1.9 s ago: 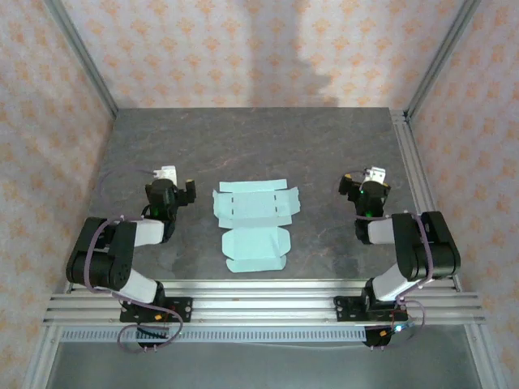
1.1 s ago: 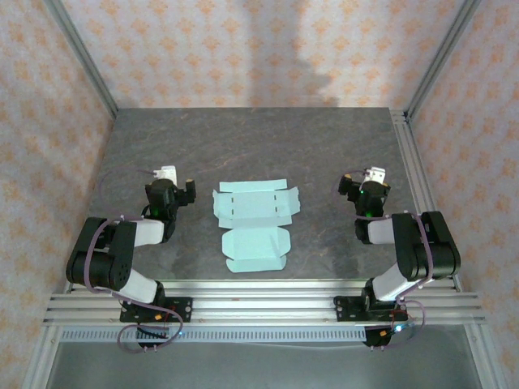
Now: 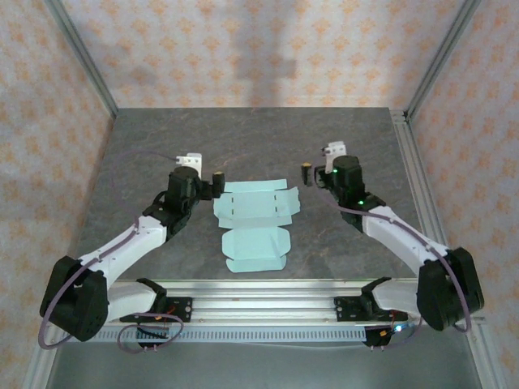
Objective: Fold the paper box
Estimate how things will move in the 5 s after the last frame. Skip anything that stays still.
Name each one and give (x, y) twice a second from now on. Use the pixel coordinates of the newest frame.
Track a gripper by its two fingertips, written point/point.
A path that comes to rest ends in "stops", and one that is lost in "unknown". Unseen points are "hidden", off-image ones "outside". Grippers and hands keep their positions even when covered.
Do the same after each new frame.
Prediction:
light blue paper box: (255, 223) (255, 223) (255, 223) (255, 207) (255, 190) (255, 190) (255, 190) (252, 197) stops
robot's left gripper: (187, 172)/(217, 174) (191, 190)/(219, 186) (190, 193)/(219, 190) (191, 191)/(219, 187) (196, 187)/(224, 183) (215, 190)/(241, 183) (213, 191)/(240, 184) (225, 192)/(247, 186) (246, 187)/(255, 184) (247, 191)/(254, 189) (247, 191)/(255, 189)
robot's right gripper: (309, 165)/(338, 159) (291, 190)/(312, 192) (292, 197)/(296, 198) (300, 188)/(300, 188) (302, 173)/(311, 182) (294, 159)/(308, 163) (288, 170)/(300, 171) (291, 189)/(306, 192) (295, 174)/(317, 180) (287, 177)/(304, 182) (284, 180)/(293, 183)

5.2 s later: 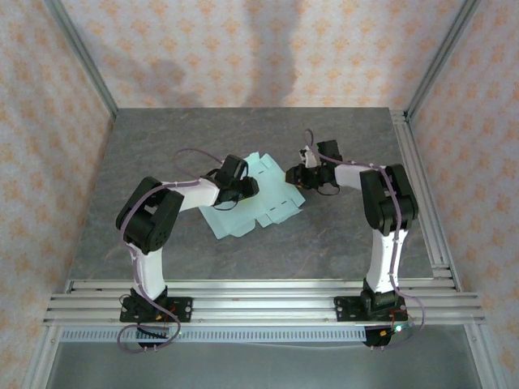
light blue paper box: (251, 197) (251, 196) (251, 198) (252, 195) (254, 193) (256, 190) (257, 189) (257, 188) (254, 190) (261, 187) (254, 194)
robot's left gripper: (247, 191)/(255, 189) (248, 191)/(255, 188) (243, 193)/(256, 189) (222, 189)/(247, 182) (198, 200)/(223, 190) (197, 199)/(223, 189) (199, 199)/(224, 190) (205, 197)/(230, 189) stops
robot's right gripper: (284, 180)/(289, 182) (283, 180)/(286, 181) (283, 182)/(283, 182) (288, 180)/(288, 179) (285, 180)/(285, 180) (290, 177)/(290, 177) (288, 178)/(289, 178) (295, 173)/(295, 173) (286, 179)/(287, 179) stops

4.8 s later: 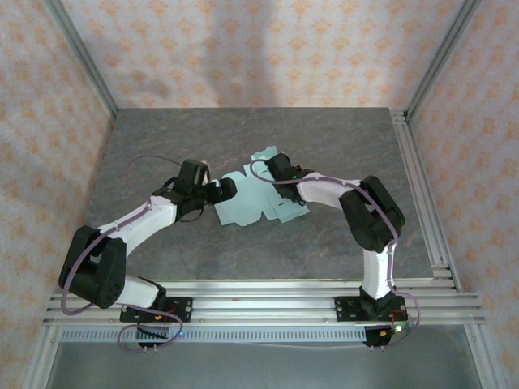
light blue paper box: (259, 190) (247, 200) (247, 201) (247, 202) (248, 200) (249, 197) (250, 201) stops
robot's left gripper: (207, 197)/(232, 188) (205, 196)/(230, 188) (205, 196)/(230, 189) (205, 194)/(230, 187) (210, 179)/(235, 171) (212, 178)/(237, 171) (218, 177)/(242, 169) (220, 170)/(245, 166) (232, 175)/(249, 172) (239, 178)/(255, 175) (230, 170)/(253, 167)
robot's right gripper: (291, 179)/(291, 179) (278, 185)/(278, 185) (282, 177)/(283, 177) (276, 187)/(289, 179) (280, 182)/(293, 177) (285, 187)/(286, 187) stops

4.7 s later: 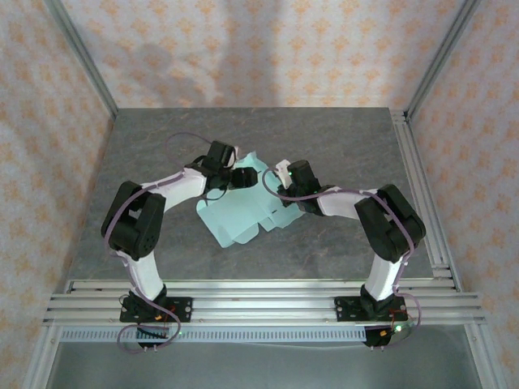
robot's left gripper: (237, 181)/(254, 178) (231, 163)/(255, 160) (253, 150)/(273, 148) (255, 158)/(275, 157) (255, 162)/(275, 161) (256, 158)/(278, 157) (259, 158)/(281, 158) (254, 166)/(275, 165) (255, 159)/(270, 158) (253, 151)/(264, 150) (255, 163)/(265, 161)

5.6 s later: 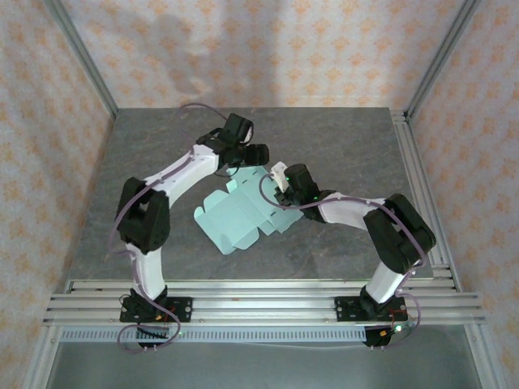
light blue paper box: (247, 208) (250, 207) (256, 203) (259, 202) (259, 204) (259, 205) (259, 207) (256, 209) stops
robot's left gripper: (245, 159)/(264, 157) (206, 151)/(233, 145) (202, 157)/(222, 151) (211, 165)/(228, 159) (216, 167)/(233, 162) (223, 166)/(239, 164) (226, 170)/(241, 167) (215, 167)/(228, 163) (219, 169)/(231, 165) (222, 175)/(233, 173) (228, 178)/(237, 176)

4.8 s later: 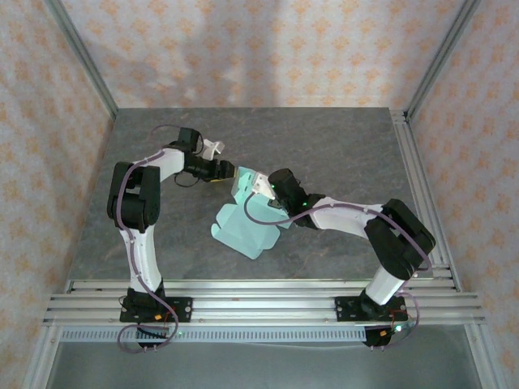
light blue paper box: (255, 211) (255, 211) (255, 210) (259, 205) (261, 202) (261, 202) (259, 201) (259, 201) (263, 208) (264, 216) (267, 218)
robot's left gripper: (226, 177)/(236, 175) (230, 179)/(239, 178) (230, 183)/(239, 182) (230, 183)/(239, 182) (230, 183)/(239, 182) (230, 183)/(239, 183) (232, 180)/(240, 180) (232, 174)/(241, 175) (228, 178)/(240, 180) (234, 176)/(246, 181) (238, 183)/(248, 188)

